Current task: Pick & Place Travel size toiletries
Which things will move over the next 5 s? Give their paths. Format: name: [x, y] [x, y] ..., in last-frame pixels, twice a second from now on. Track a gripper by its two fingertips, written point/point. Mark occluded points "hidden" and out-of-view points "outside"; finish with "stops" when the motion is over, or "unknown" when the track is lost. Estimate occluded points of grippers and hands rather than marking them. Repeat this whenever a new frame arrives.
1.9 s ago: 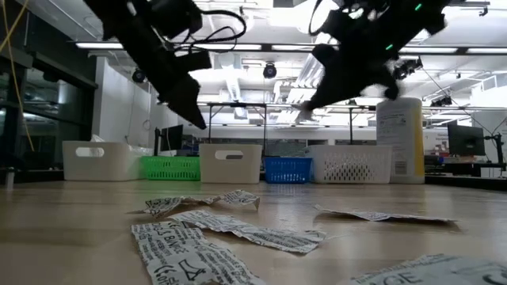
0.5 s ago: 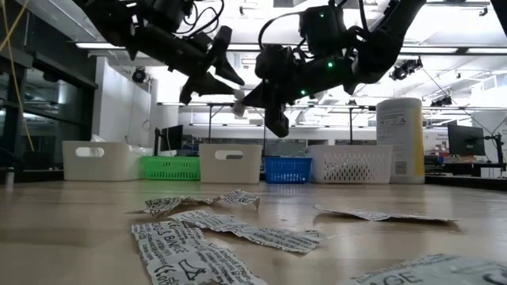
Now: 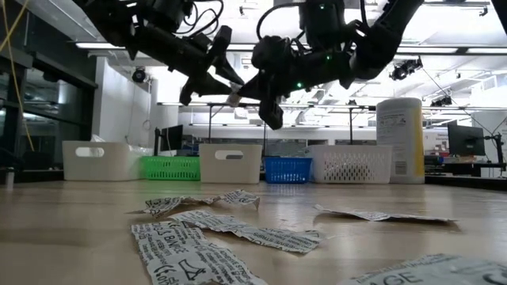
small printed paper wrapper: [234, 96] [232, 103] [230, 109] [230, 133] hidden hidden hidden hidden hidden hidden hidden
robot's left gripper: [236, 92]/[244, 84] [238, 93]/[238, 93] [235, 95]/[235, 95] [228, 128]/[228, 128] [231, 135]/[235, 134] [231, 120]/[240, 117] [220, 121]/[227, 117] [203, 117]/[208, 113] [197, 118]/[202, 113] stops
robot's right gripper: [240, 94]/[240, 94] [239, 96]/[239, 96] [240, 106]/[244, 95] [268, 119]/[272, 106] [284, 119]/[287, 111] [303, 124]/[308, 121] [324, 112]/[326, 116] [336, 84]/[322, 96] [404, 154]/[343, 152] [423, 179]/[348, 154] [400, 157]/[326, 134]

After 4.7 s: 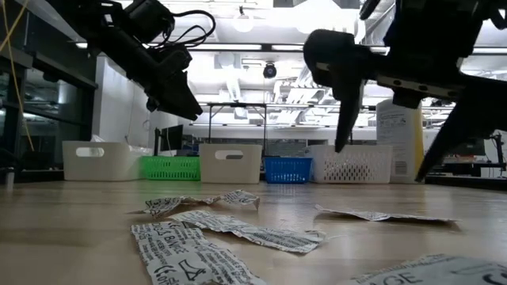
long printed paper wrapper: [383, 215] [391, 216] [399, 217] [406, 215] [410, 215] [318, 163] [263, 121] [235, 94] [225, 81] [221, 78] [220, 87]
robot's left gripper: [196, 119]/[202, 113] [196, 119]/[201, 113] [196, 120]/[201, 114] [195, 120]/[200, 114] [195, 120]/[200, 114] [198, 117]/[202, 111] [210, 103]/[214, 92] [221, 84]/[224, 69] [222, 82]/[226, 66] [223, 76]/[224, 75] [223, 77]/[223, 77]
robot's right gripper: [414, 177]/[340, 150] [424, 192]/[342, 173] [448, 227]/[357, 208] [458, 231]/[407, 224] [421, 219]/[420, 219] [322, 152]/[322, 152] [253, 111]/[253, 111] [239, 92]/[239, 92] [226, 81]/[226, 81] [225, 78]/[225, 78] [223, 80]/[223, 67]

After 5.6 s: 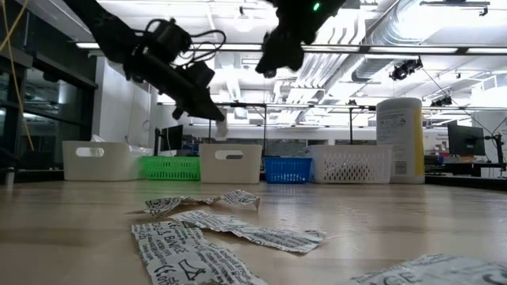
long printed paper wrapper: [221, 127] [230, 137] hidden hidden hidden hidden hidden hidden hidden hidden hidden
torn printed paper wrapper: hidden hidden hidden hidden hidden hidden hidden hidden hidden [351, 135] [314, 123]
robot's left gripper: [223, 119]/[223, 119] [232, 135]/[234, 134] [228, 136]/[234, 133] [228, 135]/[232, 132] [221, 107]/[223, 105] [210, 87]/[210, 84] [208, 88]/[208, 84] [208, 89]/[208, 86] [207, 92]/[206, 89] [218, 103]/[217, 99] [221, 91]/[215, 85]
robot's right gripper: [258, 71]/[266, 55] [299, 87]/[300, 83] [381, 86]/[372, 103] [452, 26]/[421, 71] [505, 24]/outside outside outside outside outside [382, 143]/[382, 143] [319, 110]/[319, 110]

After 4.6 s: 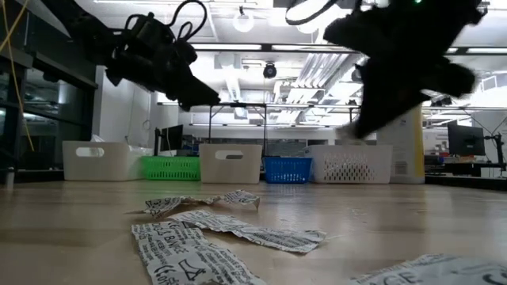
torn printed paper wrapper: [351, 135] [305, 120] [262, 107] [237, 100] [227, 95] [226, 94] [227, 97] [227, 99] [227, 101] [227, 105] [227, 127]
robot's left gripper: [220, 101]/[218, 97] [222, 89]/[214, 83] [236, 88]/[223, 99] [237, 84]/[225, 97] [234, 94]/[222, 106] [231, 99]/[223, 105] [233, 94]/[220, 105] [231, 98]/[222, 106] [226, 104]/[225, 105] [225, 110]/[225, 111] [227, 132]/[227, 132]
robot's right gripper: [364, 135]/[364, 135] [312, 110]/[312, 110] [275, 114]/[275, 114] [244, 103]/[244, 103] [232, 97]/[232, 97] [232, 95]/[232, 95] [237, 101]/[237, 101] [233, 105]/[233, 105] [231, 104]/[231, 104] [245, 93]/[254, 91] [269, 67]/[286, 67]

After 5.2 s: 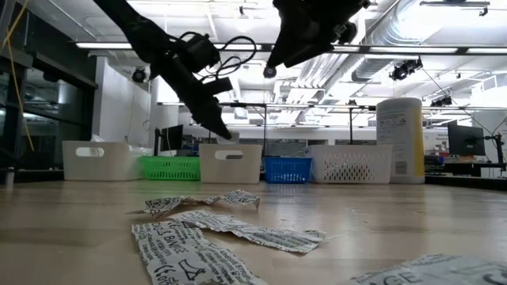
crumpled printed paper wrapper: [231, 199] [231, 199] [231, 199] [231, 199] [231, 199] [231, 199] [231, 199] [231, 199] [231, 201] [222, 197] [218, 178]
robot's left gripper: [229, 138]/[229, 138] [231, 134]/[233, 137] [217, 122]/[217, 119] [189, 150]/[182, 147] [197, 129]/[182, 128] [212, 155]/[208, 151] [225, 174]/[230, 169] [211, 187]/[220, 185] [205, 209]/[215, 214] [192, 222]/[194, 225] [206, 191]/[206, 191]
robot's right gripper: [271, 67]/[287, 66] [285, 71]/[299, 71] [295, 64]/[311, 69] [285, 76]/[303, 93] [312, 50]/[326, 80] [337, 43]/[345, 76] [340, 41]/[348, 75] [341, 39]/[349, 74] [340, 35]/[348, 72] [339, 34]/[348, 71] [346, 29]/[354, 70]

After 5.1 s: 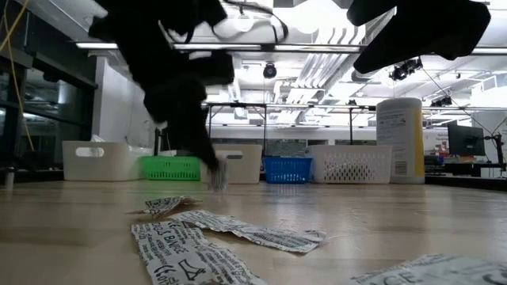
crumpled printed paper wrapper: [217, 174] [230, 127] [227, 137] hidden hidden hidden hidden hidden hidden hidden hidden
robot's left gripper: [214, 171]/[214, 171] [228, 117]/[228, 117] [226, 126]/[226, 126] [223, 136]/[224, 140] [217, 132]/[219, 134] [211, 116]/[211, 116] [189, 115]/[187, 113] [166, 114]/[158, 110] [150, 109]/[137, 103] [127, 134]/[86, 126] [180, 168]/[139, 170]
robot's right gripper: [349, 26]/[356, 68] [345, 26]/[353, 66] [344, 29]/[350, 66] [342, 28]/[351, 67] [333, 24]/[346, 63] [330, 20]/[344, 62] [329, 20]/[344, 62] [329, 20]/[344, 62] [333, 21]/[346, 63] [335, 22]/[345, 62] [338, 19]/[347, 60]

